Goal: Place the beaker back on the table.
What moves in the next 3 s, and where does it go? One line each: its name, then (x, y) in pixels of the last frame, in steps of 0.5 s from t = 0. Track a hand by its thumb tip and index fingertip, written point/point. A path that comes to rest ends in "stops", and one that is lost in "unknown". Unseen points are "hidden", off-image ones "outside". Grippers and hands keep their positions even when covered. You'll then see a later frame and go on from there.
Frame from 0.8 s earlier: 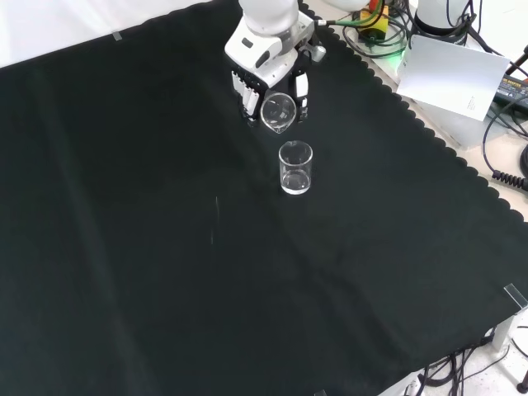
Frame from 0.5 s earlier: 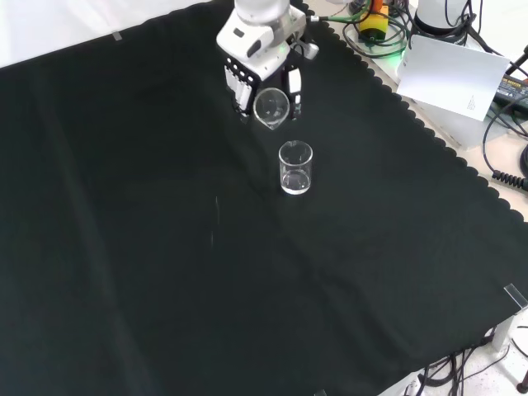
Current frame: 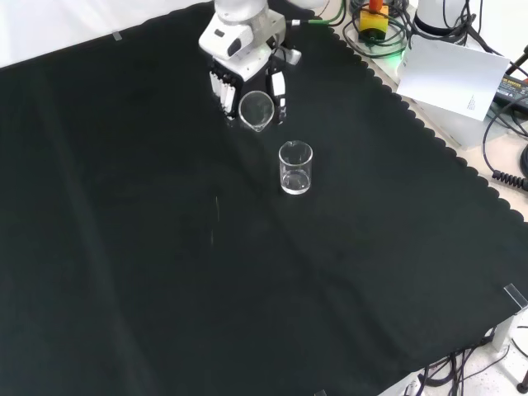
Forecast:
clear glass beaker with spout: (257, 112) (239, 129) (221, 145) (212, 154) (212, 158) (210, 160) (206, 162)
white five-fingered robot hand: (280, 121)/(232, 124) (263, 137)/(216, 139) (245, 152)/(200, 155) (237, 160)/(191, 163) (236, 164)/(190, 166) (234, 164)/(190, 168) (228, 160)/(185, 167)

